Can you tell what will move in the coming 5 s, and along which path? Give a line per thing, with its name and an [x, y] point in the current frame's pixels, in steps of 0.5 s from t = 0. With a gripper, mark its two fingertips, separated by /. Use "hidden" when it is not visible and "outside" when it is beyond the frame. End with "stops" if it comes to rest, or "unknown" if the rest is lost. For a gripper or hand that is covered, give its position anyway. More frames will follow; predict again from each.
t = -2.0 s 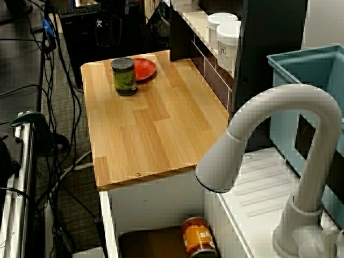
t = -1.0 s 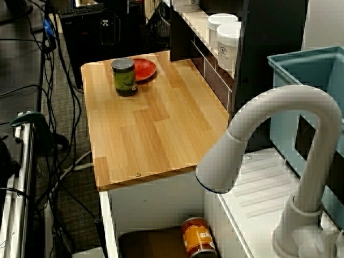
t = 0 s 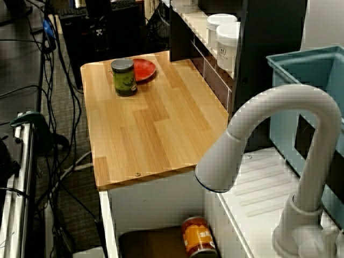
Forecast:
green can: [124, 77] [124, 77] [124, 77] [124, 77] [124, 78] [123, 80] [123, 87] [124, 88] [127, 92] stops
black gripper: [102, 51]/[104, 45] [117, 55]/[118, 49] [124, 59]/[123, 52] [119, 55]/[120, 49] [117, 62]/[118, 54] [115, 70]/[116, 62] [112, 75]/[113, 66] [110, 74]/[111, 66] [109, 82]/[110, 72] [105, 83]/[110, 73] [102, 84]/[110, 73]

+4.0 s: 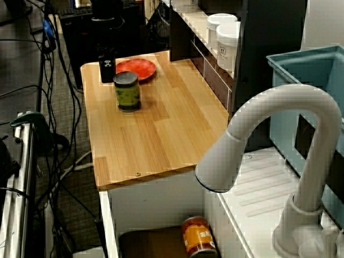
green can: [127, 92] [128, 92] [128, 92] [128, 92] [128, 92] [128, 92] [128, 92] [130, 96] [131, 100] [132, 107] [133, 111]
black gripper: [109, 82]/[110, 72] [105, 83]/[110, 73] [102, 84]/[110, 73] [98, 86]/[109, 74] [95, 87]/[109, 74] [97, 88]/[113, 76] [103, 89]/[120, 77] [105, 96]/[125, 83] [103, 104]/[124, 92] [96, 113]/[120, 104] [92, 114]/[117, 107]

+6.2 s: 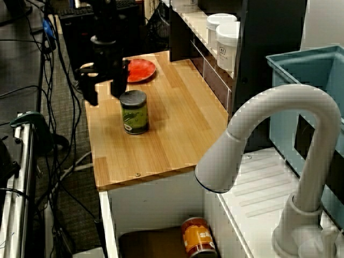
green can: [135, 112] [135, 112] [135, 112] [135, 112] [135, 112] [135, 112] [135, 112] [135, 112] [137, 112] [141, 114] [146, 116]
black gripper: [92, 105]/[117, 97] [105, 90]/[121, 81] [105, 92]/[117, 83] [100, 93]/[108, 83] [97, 97]/[104, 86] [94, 104]/[102, 91] [94, 114]/[104, 99] [101, 124]/[110, 109] [110, 126]/[118, 110] [115, 130]/[123, 115] [123, 131]/[133, 116]

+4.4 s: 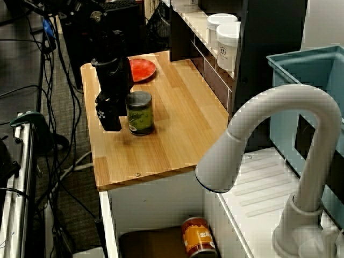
green can: [140, 113] [145, 115] [149, 117] [152, 119] [153, 120] [154, 120] [157, 120] [171, 120] [177, 114] [179, 112] [180, 111]
black gripper: [113, 130]/[121, 115] [122, 131]/[131, 116] [127, 132]/[137, 117] [127, 131]/[138, 118] [126, 134]/[135, 121] [127, 141]/[131, 124] [141, 142]/[145, 125] [159, 131]/[159, 116] [169, 120]/[167, 106] [167, 116]/[165, 102] [162, 111]/[159, 99]

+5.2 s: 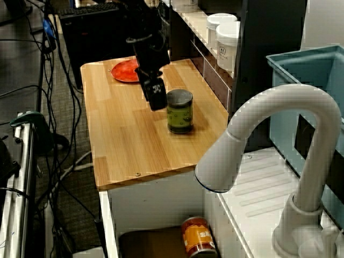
green can: [180, 111] [180, 111] [180, 111] [180, 111] [177, 111] [175, 110] [161, 104] [156, 103] [153, 103] stops
black gripper: [159, 109]/[155, 98] [164, 94]/[159, 86] [185, 87]/[178, 79] [196, 92]/[188, 83] [190, 95]/[181, 86] [181, 97]/[172, 87] [163, 92]/[154, 82] [152, 81]/[145, 75] [146, 75]/[143, 71] [150, 76]/[152, 71] [162, 83]/[166, 74]

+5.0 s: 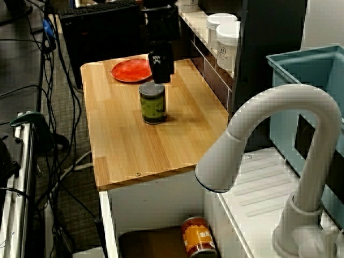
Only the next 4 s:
green can: [153, 103] [153, 102] [152, 102] [150, 101] [141, 95] [131, 89] [128, 87] stops
black gripper: [162, 83]/[166, 74] [171, 101]/[176, 90] [163, 105]/[174, 95] [155, 109]/[173, 101] [143, 101]/[162, 95] [132, 89]/[150, 85] [131, 74]/[148, 72] [125, 58]/[139, 55] [113, 51]/[121, 47]

